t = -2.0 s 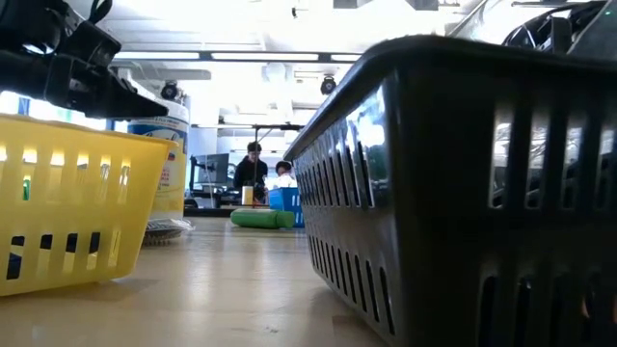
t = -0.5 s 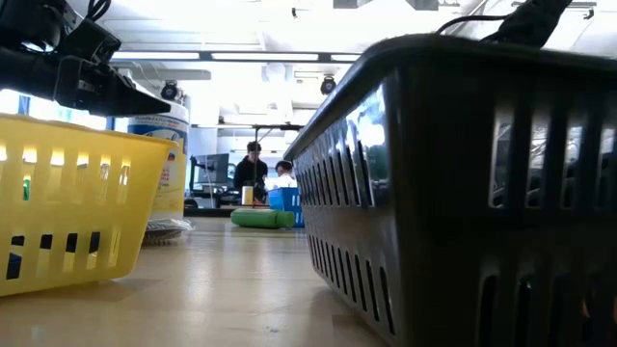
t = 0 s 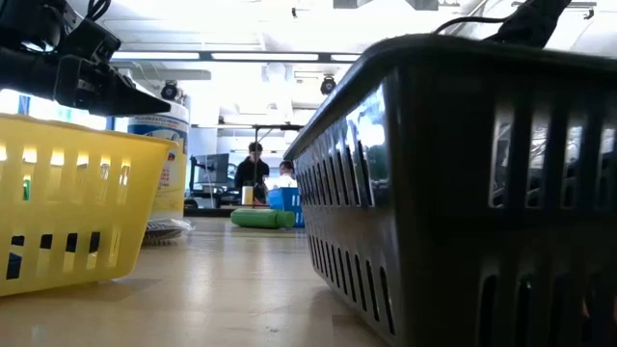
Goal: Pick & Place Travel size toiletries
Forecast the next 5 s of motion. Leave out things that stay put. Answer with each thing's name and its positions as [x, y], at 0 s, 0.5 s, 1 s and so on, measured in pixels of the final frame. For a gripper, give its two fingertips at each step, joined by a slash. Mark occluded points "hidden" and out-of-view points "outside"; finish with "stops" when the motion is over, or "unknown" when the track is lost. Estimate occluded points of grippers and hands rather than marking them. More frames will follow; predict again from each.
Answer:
small blue tube: hidden hidden [302, 69] [237, 55] [221, 31] [218, 27] [221, 40] [245, 91] [237, 69] [210, 10] [220, 13]
robot's left gripper: [169, 108]/[169, 108] [170, 99]/[170, 99] [179, 87]/[176, 80] [226, 107]/[215, 72] [278, 87]/[262, 47] [293, 85]/[275, 44] [289, 70]/[270, 35] [288, 60]/[285, 57] [268, 35]/[266, 32] outside outside
robot's right gripper: [442, 257]/[442, 257] [382, 209]/[382, 209] [318, 102]/[317, 100] [250, 92]/[248, 87] [231, 69]/[229, 63] [230, 70]/[228, 64] [230, 76]/[228, 71] [228, 73]/[227, 69] [236, 46]/[236, 46] [247, 33]/[248, 35] [237, 2]/[244, 33]

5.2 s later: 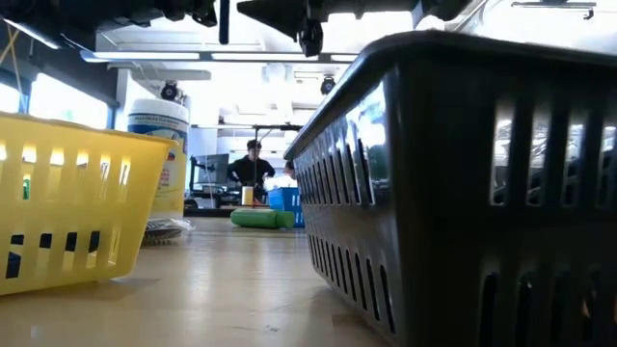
small blue tube: [225, 15] [232, 12] [232, 17] [233, 17] [235, 14] hidden [24, 76] [10, 126] [37, 201] [37, 222] [38, 244]
robot's left gripper: outside outside outside [222, 9]/outside [140, 1]/outside outside outside outside outside [138, 8]/[138, 8] [142, 20]/[142, 20]
robot's right gripper: outside/[241, 25] [223, 8]/[233, 34] [226, 20]/[227, 23] [226, 26]/[227, 29] [214, 25]/[217, 30] [22, 1]/[31, 13] [9, 117]/[20, 126] outside [10, 12]/[58, 63] outside outside

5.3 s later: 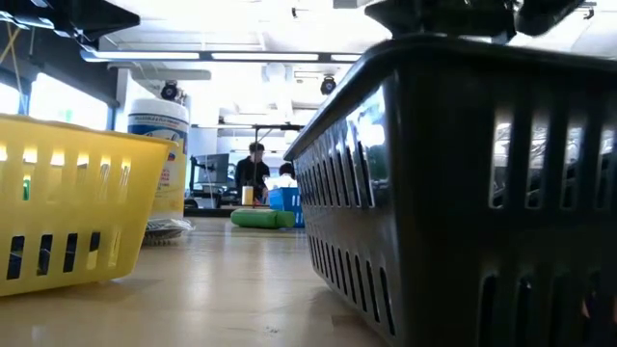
robot's left gripper: [142, 24]/[142, 24] [146, 35]/[146, 35] [147, 42]/[147, 42] [147, 43]/[147, 43] [146, 48]/[146, 48] [145, 49]/[145, 49] [173, 55]/[173, 55] [236, 88]/[236, 88] [253, 168]/[245, 173] [262, 198]/[245, 208] [268, 216]/[246, 225]
robot's right gripper: [361, 30]/[360, 30] [395, 73]/[394, 73] [423, 82]/[423, 83] [458, 66]/[457, 66] [466, 75]/[466, 76] [465, 92]/[465, 92] [475, 78]/[474, 78] [474, 78]/[473, 79] [472, 88]/[472, 88] stops

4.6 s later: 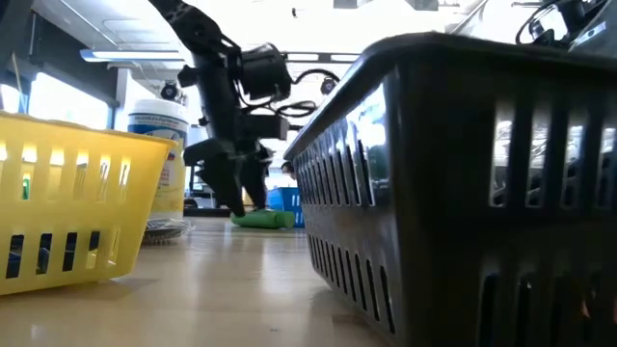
green travel bottle: [262, 219] [262, 219] [260, 219] [253, 190] [246, 161] [175, 114] [125, 110] [69, 121] [68, 147] hidden hidden
robot's left gripper: [262, 206]/[241, 214] [269, 216]/[246, 225] [260, 225]/[239, 229] [256, 226]/[245, 228] [251, 184]/[237, 185] [184, 122]/[165, 123] [131, 114]/[106, 113] [89, 132]/[58, 129] [89, 161]/[59, 160] [103, 166]/[58, 167] [102, 152]/[56, 155]

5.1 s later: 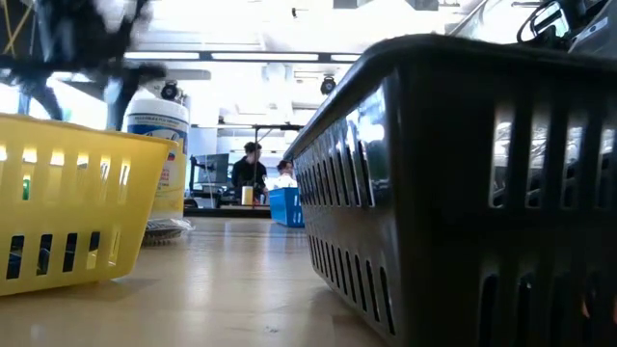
plastic-wrapped hairbrush: [154, 230] [154, 230] [154, 230] [154, 230] [159, 231] [167, 231] [174, 231] [177, 231] [179, 231] [182, 232] [185, 234]
robot's left gripper: [116, 141]/[70, 145] [195, 42]/[192, 34] [175, 84]/[175, 84] [131, 132]/[131, 131] [106, 195]/[70, 187] [121, 225]/[78, 225] [175, 219]/[146, 224] [164, 207]/[133, 198] [142, 234]/[100, 232] [175, 234]/[141, 239] [167, 238]/[166, 238]
robot's right gripper: [472, 85]/[471, 85] [474, 82]/[473, 82] [464, 91]/[464, 92] [455, 105]/[455, 106] [455, 103]/[455, 103] stops

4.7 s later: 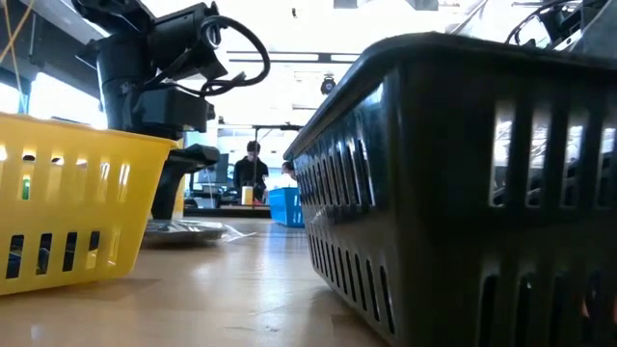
plastic-wrapped hairbrush: [184, 233] [186, 234] [188, 234] [188, 234] [193, 233] [225, 229] [250, 227] [261, 227] [264, 216] [290, 129] [296, 98]
robot's left gripper: [169, 237]/[150, 240] [174, 235]/[173, 235] [198, 187]/[193, 184] [195, 199]/[156, 189] [197, 211]/[147, 209] [226, 231]/[185, 244] [232, 229]/[216, 235] [234, 226]/[230, 228] [243, 214]/[242, 214] [268, 135]/[267, 135] [276, 70]/[276, 70]
robot's right gripper: [456, 100]/[456, 101] [456, 100]/[456, 101] [456, 99]/[456, 99] [459, 95]/[458, 95] [459, 95]/[458, 95] [459, 95]/[458, 95] [458, 95]/[458, 95] [442, 98]/[441, 98] [378, 102]/[378, 103] [368, 105]/[368, 105] [368, 90]/[364, 80]

